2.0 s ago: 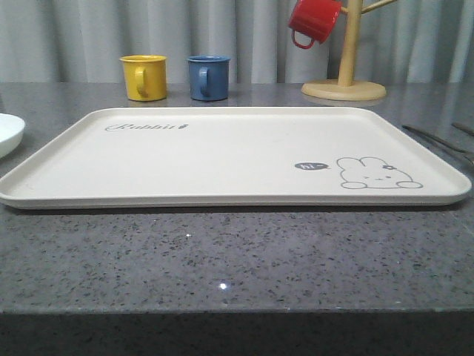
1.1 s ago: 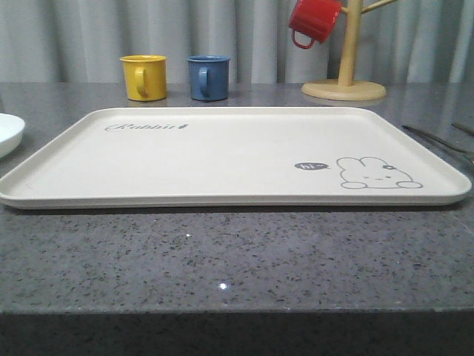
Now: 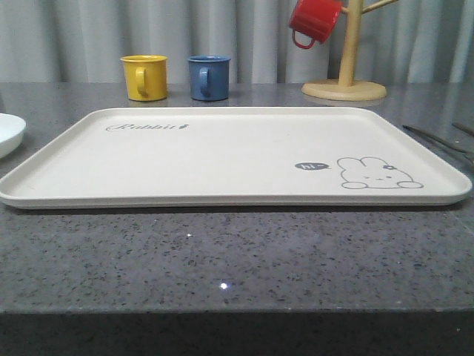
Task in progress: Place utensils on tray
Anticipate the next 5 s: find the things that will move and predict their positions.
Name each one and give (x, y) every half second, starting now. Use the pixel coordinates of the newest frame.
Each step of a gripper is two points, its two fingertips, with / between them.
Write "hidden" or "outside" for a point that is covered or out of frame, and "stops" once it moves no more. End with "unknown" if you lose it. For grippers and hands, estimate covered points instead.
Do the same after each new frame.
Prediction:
white plate: (10, 135) (10, 135) (10, 135) (10, 135) (10, 135) (9, 134) hidden (41, 58) (124, 80) (144, 132) (144, 137)
robot's left gripper: outside outside outside outside outside outside outside (26, 19)/(27, 20) (165, 71)/(165, 71) (183, 133)/(183, 134) (178, 132)/(188, 145)

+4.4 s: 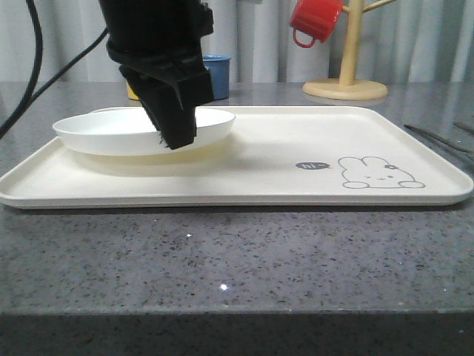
white plate: (144, 131) (144, 136) (144, 141) stops
robot's left gripper: (182, 126)/(182, 127) (179, 135)/(185, 144) (173, 35)/(181, 41) outside outside outside outside stops
robot's right gripper: outside outside outside outside outside outside outside outside outside outside (444, 136)/outside

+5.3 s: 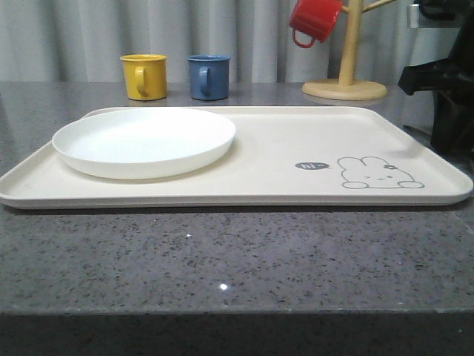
metal fork: (446, 143) (450, 125) (433, 106) (387, 86) (297, 129) (275, 147) (272, 153) stops
robot's right gripper: (446, 145)/(473, 146) (456, 144)/(463, 144) outside (376, 73)/(383, 73) (284, 118)/(291, 118) (270, 132)/(276, 132) (260, 134)/(286, 135) (308, 66)/(336, 69) outside outside outside

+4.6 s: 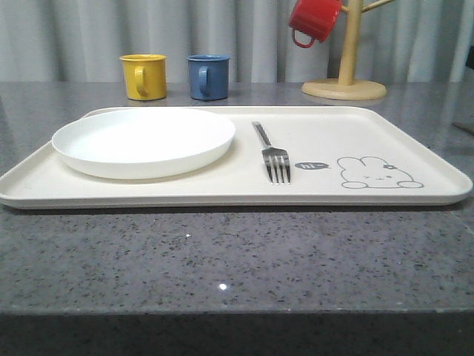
pair of metal chopsticks: (464, 129) (464, 129) hidden (386, 96) (336, 122) (323, 136) (321, 144) (320, 151) stops
robot's right gripper: outside outside outside (423, 78)/(438, 79) (323, 115)/(336, 117) (319, 135)/(331, 137) (317, 141)/(330, 143) (313, 141)/(334, 144) (372, 78)/(396, 78) outside outside

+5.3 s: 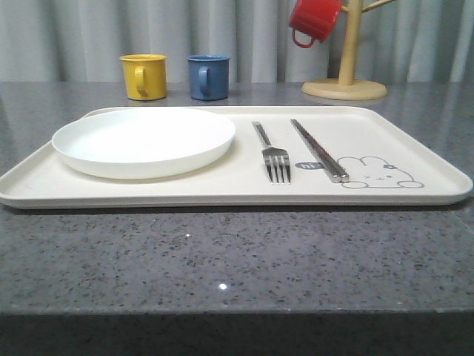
metal spoon: hidden hidden (470, 36) (410, 106) (388, 151) (387, 158) stops
robot's right gripper: outside outside outside (391, 85)/(398, 85) (373, 142)/(380, 142) (366, 137)/(389, 138) outside outside outside outside outside

